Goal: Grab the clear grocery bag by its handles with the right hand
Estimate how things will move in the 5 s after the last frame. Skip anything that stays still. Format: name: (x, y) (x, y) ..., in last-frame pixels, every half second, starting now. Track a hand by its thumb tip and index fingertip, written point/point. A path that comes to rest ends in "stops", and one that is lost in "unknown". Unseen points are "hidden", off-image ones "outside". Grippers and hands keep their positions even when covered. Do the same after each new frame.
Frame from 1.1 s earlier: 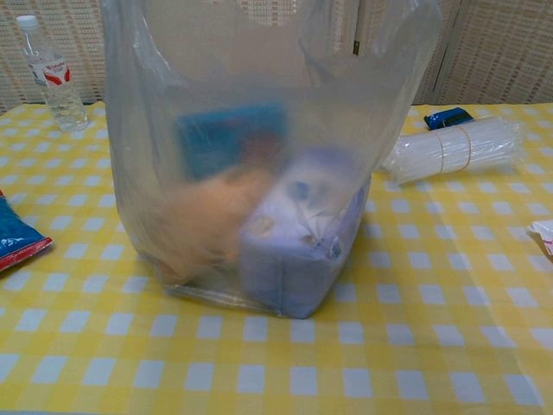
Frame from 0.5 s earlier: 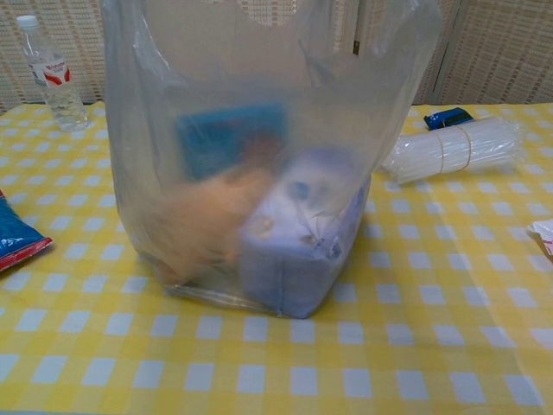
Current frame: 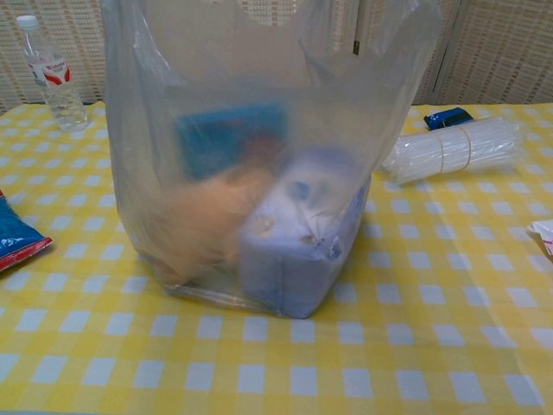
clear plastic bag of groceries: (257, 151) (257, 151) (257, 151) (257, 151) (254, 152) (249, 155) (246, 158) (244, 162) (242, 167) (241, 173) (235, 176)
black five-fingered robot hand: outside outside (537, 112)/(441, 0) (463, 119)/(364, 0) (401, 111)/(308, 0) (364, 100)/(271, 0) (337, 95)/(244, 0) (294, 95)/(212, 0) (247, 108)/(178, 2) (200, 110)/(143, 7) (145, 95)/(101, 0)

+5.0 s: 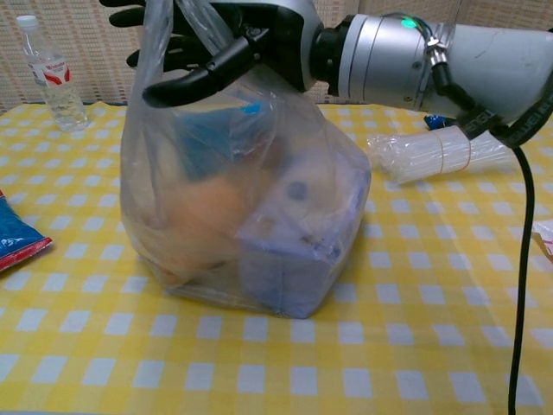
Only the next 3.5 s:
clear plastic bag of groceries: (235, 176) (223, 170) (220, 169) (222, 165) (229, 163) (238, 158) (238, 149) (217, 150)
black five-fingered robot hand: (145, 95)/(101, 0) (98, 65)/(76, 0) (48, 31)/(76, 0) outside outside outside outside outside

